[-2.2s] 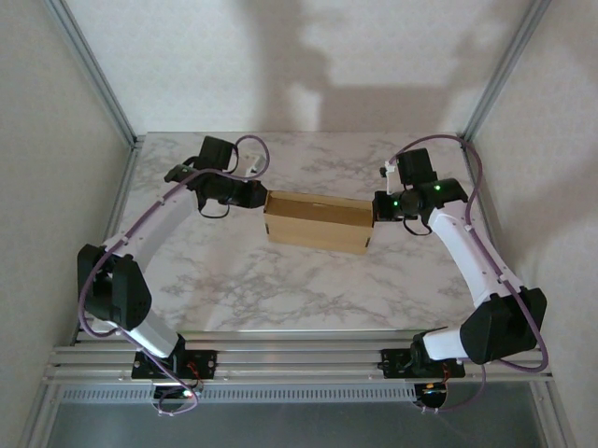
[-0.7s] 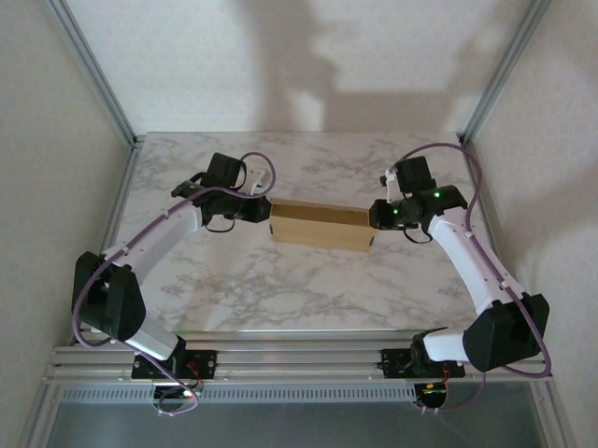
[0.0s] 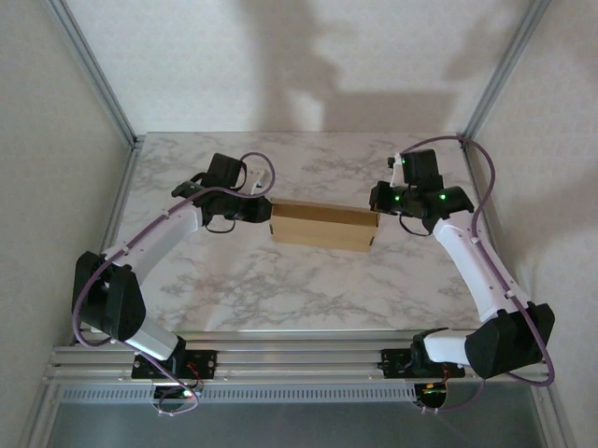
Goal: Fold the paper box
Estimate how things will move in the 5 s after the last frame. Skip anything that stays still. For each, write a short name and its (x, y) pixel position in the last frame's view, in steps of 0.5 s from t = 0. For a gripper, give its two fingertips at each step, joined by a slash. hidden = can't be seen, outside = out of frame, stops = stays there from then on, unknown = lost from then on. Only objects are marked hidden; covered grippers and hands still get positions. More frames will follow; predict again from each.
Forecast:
robot's left gripper: (268, 212)/(271, 212) (266, 209)/(274, 210) (278, 194)/(285, 194) (278, 203)/(285, 203) (277, 203)/(284, 204) (276, 203)/(283, 204) (264, 192)/(287, 190) (249, 200)/(274, 194) (262, 210)/(279, 206) (269, 209)/(279, 207) (262, 229)/(271, 228)
robot's right gripper: (373, 199)/(373, 199) (368, 210)/(368, 210) (366, 214)/(366, 214) (367, 216)/(367, 216) (367, 215)/(367, 215) (367, 214)/(367, 214) (358, 212)/(370, 215) (367, 207)/(394, 219) (367, 218)/(382, 227) (366, 215)/(376, 221) (361, 229)/(371, 232)

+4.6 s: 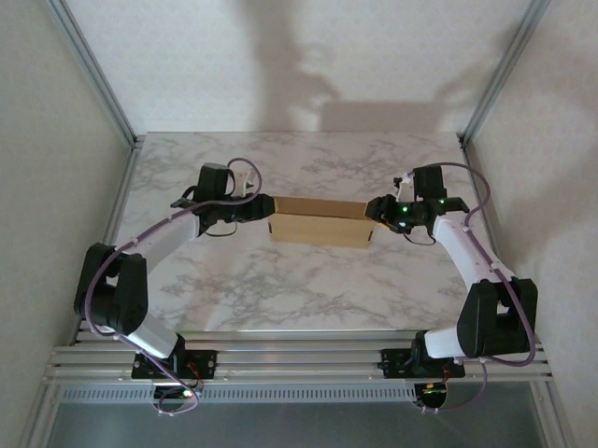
brown cardboard box: (321, 221) (318, 236) (314, 251) (314, 253) (314, 246) (315, 228) stops
robot's left gripper: (269, 210)/(278, 208) (261, 233)/(270, 233) (259, 256)/(272, 256) (255, 261)/(275, 255) (265, 252)/(285, 244) (265, 230)/(287, 221) (233, 213)/(257, 205) (166, 220)/(196, 209) (159, 222)/(191, 214) stops
robot's right gripper: (365, 214)/(375, 220) (361, 232)/(371, 234) (355, 252)/(371, 254) (348, 254)/(372, 262) (343, 250)/(366, 260) (342, 233)/(366, 243) (356, 227)/(384, 235) (382, 218)/(415, 226) (392, 225)/(426, 232) (399, 217)/(434, 223) (394, 221)/(426, 224)

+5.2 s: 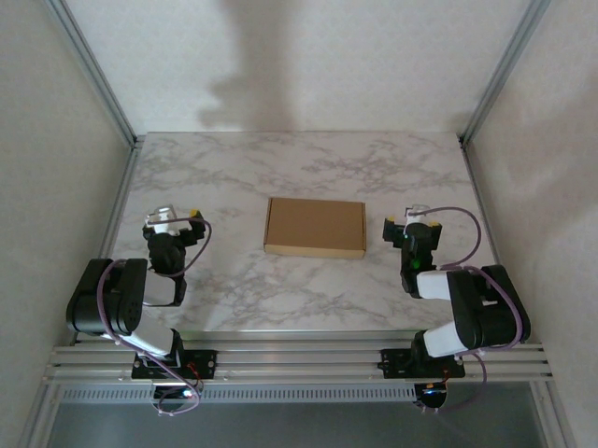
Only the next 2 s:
robot's right gripper: (395, 219)/(427, 223) (393, 217)/(425, 220) (393, 214)/(425, 217) (387, 216)/(418, 217) (385, 217)/(416, 217)

